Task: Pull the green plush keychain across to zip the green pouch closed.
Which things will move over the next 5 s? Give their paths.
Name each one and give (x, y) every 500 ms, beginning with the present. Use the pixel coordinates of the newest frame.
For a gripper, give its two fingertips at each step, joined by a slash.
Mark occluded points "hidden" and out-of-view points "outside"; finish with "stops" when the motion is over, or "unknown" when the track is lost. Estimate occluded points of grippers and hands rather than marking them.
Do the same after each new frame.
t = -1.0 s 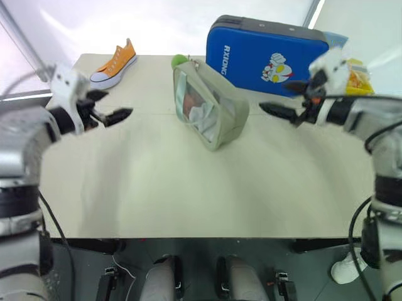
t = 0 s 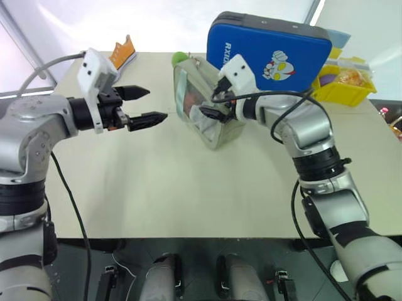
green pouch with clear window: (210, 102) (203, 110) (197, 125) (197, 132) stops
green plush keychain: (180, 60) (162, 76) (140, 103) (142, 116) (142, 117) (138, 114) (168, 97) (175, 105) stops
left gripper: (150, 92)/(168, 115) (138, 91)/(158, 114) (121, 91)/(142, 113) (108, 99)/(130, 119) (122, 102)/(142, 119) (135, 114)/(141, 119) (168, 94)/(175, 102) (164, 110)/(173, 119) (149, 117)/(161, 130) (150, 124)/(155, 128) (151, 124)/(156, 129)
right gripper: (212, 93)/(199, 108) (216, 101)/(211, 108) (231, 106)/(224, 119) (237, 120)/(234, 139) (232, 127)/(227, 135) (231, 127)/(225, 134) (229, 126)/(224, 134) (229, 126)/(224, 133) (230, 125)/(225, 133) (225, 120)/(220, 128) (199, 97)/(197, 111)

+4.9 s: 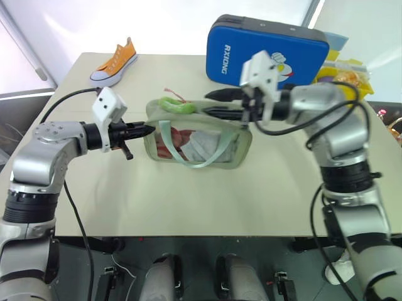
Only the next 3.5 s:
green plush keychain: (177, 106) (174, 103) (172, 105) (181, 101) (230, 87) (281, 104) (264, 127) (252, 148)
right gripper: (204, 96)/(202, 110) (180, 100)/(177, 113) (176, 86)/(171, 115) (182, 97)/(179, 108) (232, 81)/(229, 88) (283, 101)/(280, 105) (269, 120)/(261, 127) (274, 114)/(258, 130)

